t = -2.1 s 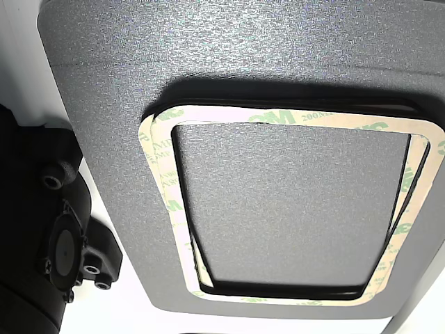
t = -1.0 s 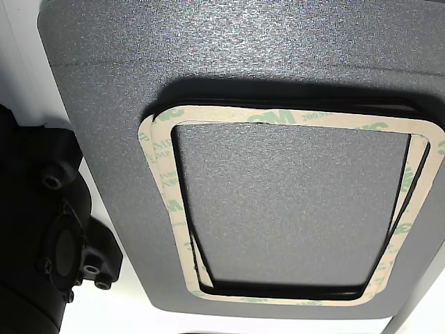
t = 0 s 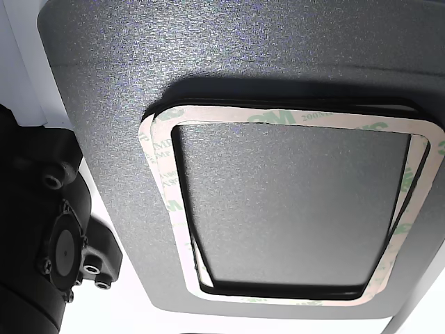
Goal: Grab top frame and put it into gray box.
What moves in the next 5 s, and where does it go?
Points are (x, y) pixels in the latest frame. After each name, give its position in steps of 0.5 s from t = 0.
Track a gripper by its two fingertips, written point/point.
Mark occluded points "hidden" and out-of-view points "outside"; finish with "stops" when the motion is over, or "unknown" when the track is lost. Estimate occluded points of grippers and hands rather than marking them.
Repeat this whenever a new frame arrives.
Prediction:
black frame with adhesive backing: (295, 205) (295, 205) (295, 205) (295, 205) (295, 205) (295, 205) (295, 205) (295, 205) (301, 214) (308, 225) (314, 234)
black robot gripper: outside outside outside (419, 240)/(444, 243) (416, 228)/(444, 230) (411, 212)/(444, 215) (406, 206)/(441, 208) (400, 199)/(439, 201) (409, 206)/(440, 209) (420, 217)/(443, 220) (430, 225)/(444, 229)

